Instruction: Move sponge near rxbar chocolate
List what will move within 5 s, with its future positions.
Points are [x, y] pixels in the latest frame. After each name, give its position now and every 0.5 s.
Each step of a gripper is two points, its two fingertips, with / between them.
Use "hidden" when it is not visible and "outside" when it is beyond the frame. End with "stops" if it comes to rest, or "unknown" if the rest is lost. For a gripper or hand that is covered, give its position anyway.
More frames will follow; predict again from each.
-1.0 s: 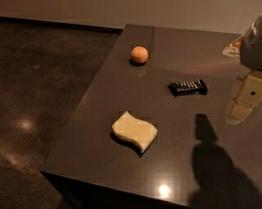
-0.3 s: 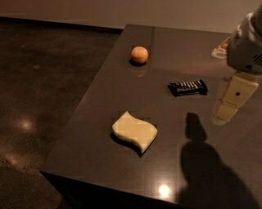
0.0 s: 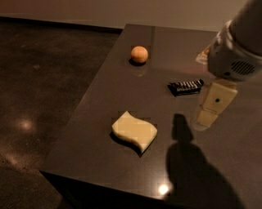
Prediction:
yellow sponge: [134, 131] [134, 131] [134, 131] [134, 131] [134, 131] [139, 130] [153, 115] [169, 102] [184, 98] [198, 94] [207, 91]
robot gripper: [199, 127]/[199, 60] [171, 141]/[174, 75] [147, 154]/[152, 91] [137, 162]/[142, 105] [133, 162]/[138, 115] [138, 143]/[142, 123] [151, 127]/[155, 108] [166, 112]/[171, 95] [181, 107]/[186, 91] [193, 103]/[200, 88] [201, 100]/[209, 85]

